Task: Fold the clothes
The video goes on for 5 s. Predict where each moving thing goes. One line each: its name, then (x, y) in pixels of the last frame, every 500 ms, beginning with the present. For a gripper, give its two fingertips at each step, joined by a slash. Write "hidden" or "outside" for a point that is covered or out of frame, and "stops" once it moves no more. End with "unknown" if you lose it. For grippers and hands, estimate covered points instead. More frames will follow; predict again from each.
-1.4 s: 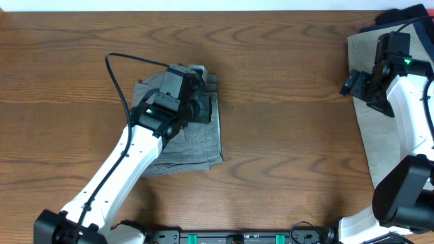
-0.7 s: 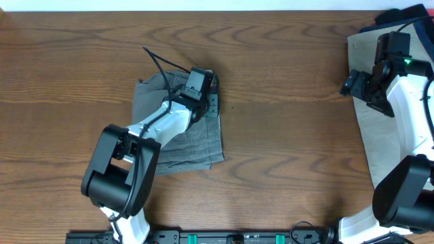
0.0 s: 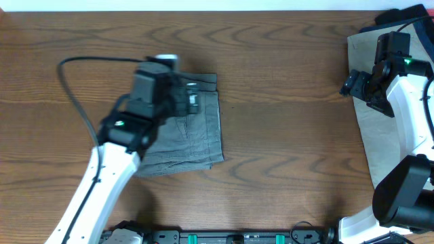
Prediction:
folded grey shorts: (177, 123) (177, 123) (177, 123) (169, 118) (127, 104) (78, 103) (95, 83) (78, 93) (68, 96) (85, 70) (83, 62)
robot's left gripper: (167, 87)/(201, 88) (116, 113)/(145, 102) (129, 131)/(151, 117) (141, 122)/(141, 121) (86, 109)/(87, 108) (60, 136)/(60, 136) (93, 97)/(93, 97) (76, 104)/(76, 103) (49, 128)/(49, 127) (80, 91)/(80, 90) (79, 90)/(78, 89)

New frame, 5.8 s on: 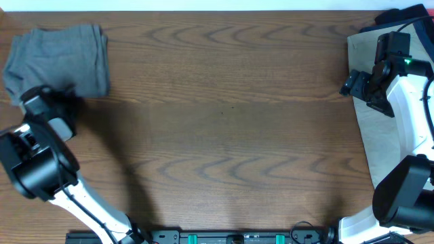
folded grey shorts: (57, 63) (64, 57) (67, 62) (74, 54) (79, 50) (81, 58) (85, 46) stops
robot's left gripper: (60, 97)/(60, 95) (72, 86)/(72, 85) (68, 95)/(68, 94) (77, 83)/(77, 82) (82, 78)/(82, 77) (79, 85)/(79, 84) (83, 71)/(84, 70) (76, 79)/(83, 66) (66, 90)/(72, 65) (75, 99)/(87, 72) (128, 132)/(152, 116)

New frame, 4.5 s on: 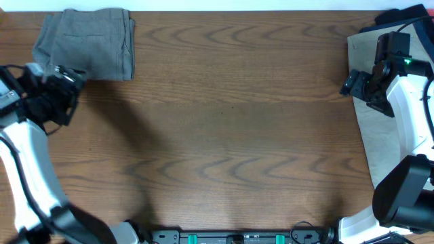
robot's left gripper: (75, 99)/(87, 72) (128, 132)/(152, 116) (148, 169)/(180, 166) (139, 180)/(174, 180) (143, 142)/(177, 149) (142, 144)/(176, 154) (127, 138)/(162, 143) (121, 136)/(157, 138) stops

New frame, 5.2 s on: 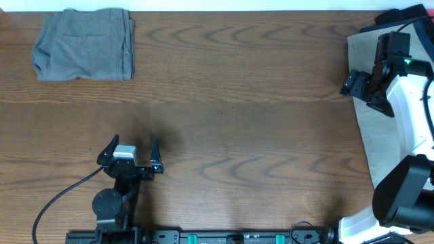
robot's right gripper: (348, 91)/(381, 106) (359, 80)/(393, 98) (387, 72)/(427, 95) (412, 111)/outside (372, 129)/(415, 142) (340, 128)/(371, 137) (329, 130)/(358, 137) (336, 130)/(365, 140) (336, 132)/(373, 140) (329, 134)/(368, 137) (327, 134)/(366, 136)

